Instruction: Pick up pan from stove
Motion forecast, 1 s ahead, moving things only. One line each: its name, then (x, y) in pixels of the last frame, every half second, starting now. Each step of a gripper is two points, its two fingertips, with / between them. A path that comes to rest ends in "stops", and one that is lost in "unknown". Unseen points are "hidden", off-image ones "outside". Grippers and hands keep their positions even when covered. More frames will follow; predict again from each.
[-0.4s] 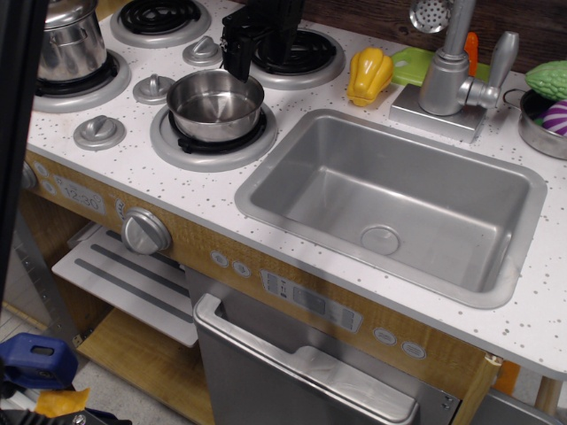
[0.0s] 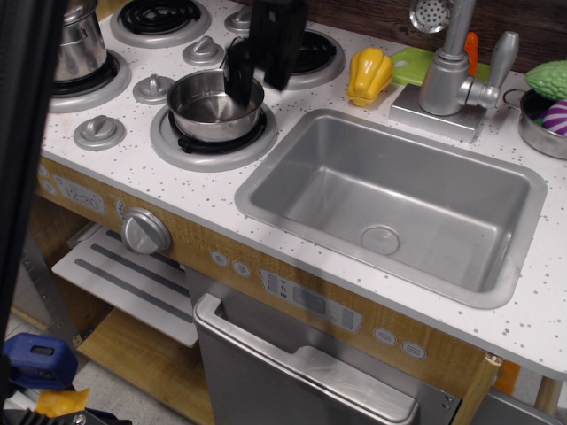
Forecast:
black gripper: (240, 104)/(277, 89) (236, 116)/(267, 103) (249, 114)/(260, 110)

